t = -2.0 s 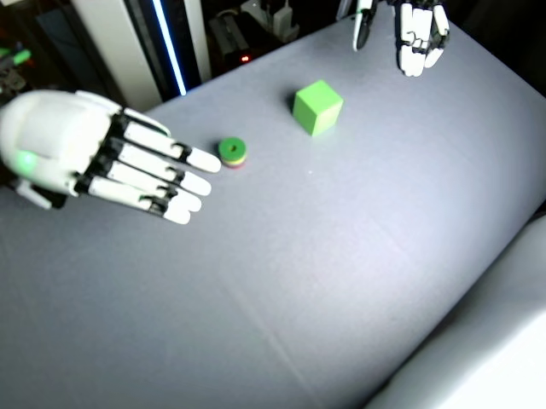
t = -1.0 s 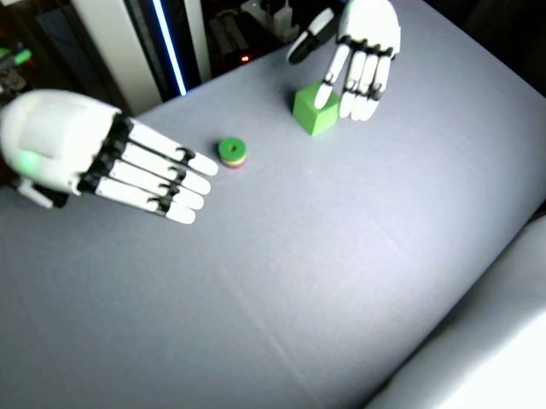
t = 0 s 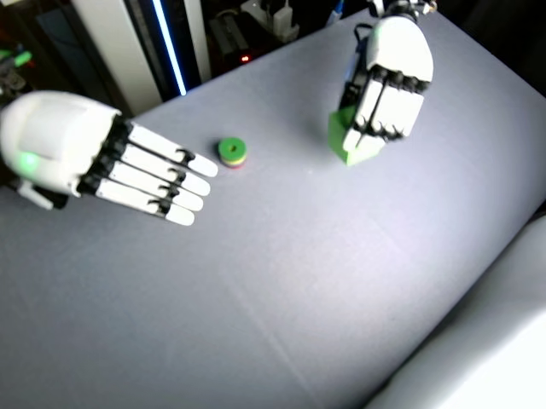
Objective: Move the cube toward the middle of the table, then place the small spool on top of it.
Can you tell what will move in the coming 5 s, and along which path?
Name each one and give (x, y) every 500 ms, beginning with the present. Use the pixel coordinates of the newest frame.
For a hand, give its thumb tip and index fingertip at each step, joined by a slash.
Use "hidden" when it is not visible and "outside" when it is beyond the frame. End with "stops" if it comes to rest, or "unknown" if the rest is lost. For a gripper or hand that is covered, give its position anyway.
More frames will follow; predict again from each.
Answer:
green cube: (355, 135) (355, 162) (351, 172) stops
left robot hand: (163, 145)/(215, 171) (166, 147)/(218, 172) (166, 149)/(217, 176) (167, 147)/(217, 170) (193, 133)/(252, 126) (210, 130)/(260, 120) (214, 142)/(256, 133) (215, 147)/(250, 141) (214, 148)/(242, 143) (225, 145)/(252, 142) (258, 147)/(287, 145)
right robot hand: (343, 111)/(348, 149) (345, 139)/(352, 181) (336, 153)/(351, 199) (321, 142)/(348, 190) (354, 84)/(402, 104) (359, 53)/(418, 60) (364, 53)/(416, 56) (364, 54)/(417, 58) (364, 54)/(417, 59) (362, 53)/(415, 60) (360, 53)/(412, 62)

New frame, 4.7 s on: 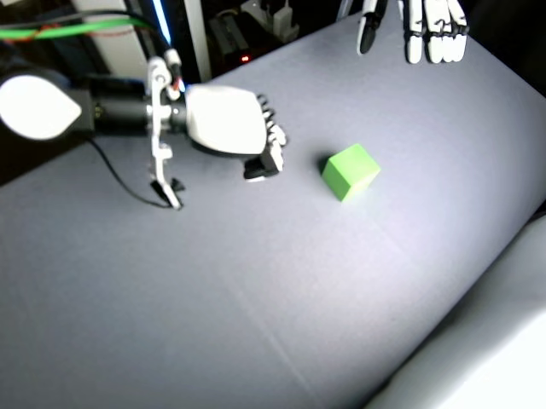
small multicolored spool: hidden hidden (350, 163) (351, 163) (354, 163) (356, 161) (362, 154) (367, 145) (365, 144) (359, 156) (360, 157)
left robot hand: (232, 143)/(260, 141) (276, 150)/(304, 147) (320, 157)/(348, 153) (338, 161)/(367, 155) (339, 161)/(368, 155) (340, 161)/(371, 154) (344, 152)/(377, 146) (349, 141)/(382, 136) (348, 141)/(383, 136) (343, 154)/(375, 148) (341, 156)/(389, 141)
right robot hand: (362, 52)/(414, 61) (358, 53)/(411, 62) (355, 55)/(409, 63) (353, 56)/(407, 65) (353, 57)/(405, 67) stops

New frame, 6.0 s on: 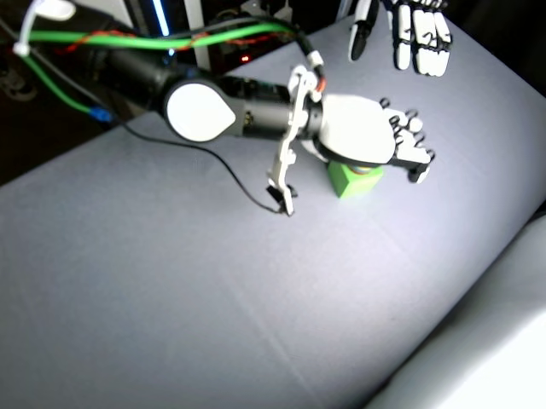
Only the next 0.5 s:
right robot hand: (353, 59)/(402, 67) (351, 55)/(409, 53)

